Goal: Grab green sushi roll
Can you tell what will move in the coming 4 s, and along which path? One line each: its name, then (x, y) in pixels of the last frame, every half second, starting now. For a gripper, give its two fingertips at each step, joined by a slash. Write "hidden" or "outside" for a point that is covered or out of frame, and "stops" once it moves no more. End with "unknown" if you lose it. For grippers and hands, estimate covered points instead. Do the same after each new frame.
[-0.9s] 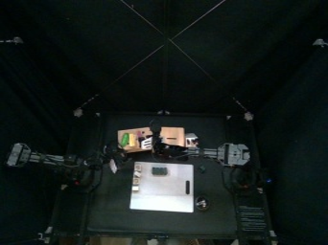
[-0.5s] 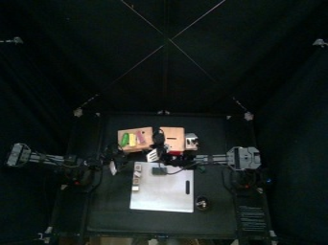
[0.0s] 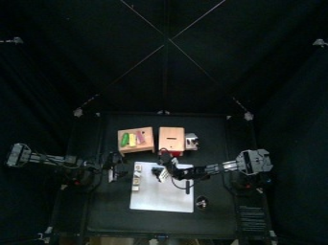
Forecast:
robot's right gripper: (151, 170)/(157, 163) (152, 172)/(158, 165) (152, 172)/(159, 166) (154, 171)/(161, 166) (155, 169)/(162, 165) (156, 169)/(163, 165) (162, 169)/(170, 163) (157, 167)/(163, 158) (158, 172)/(162, 161)

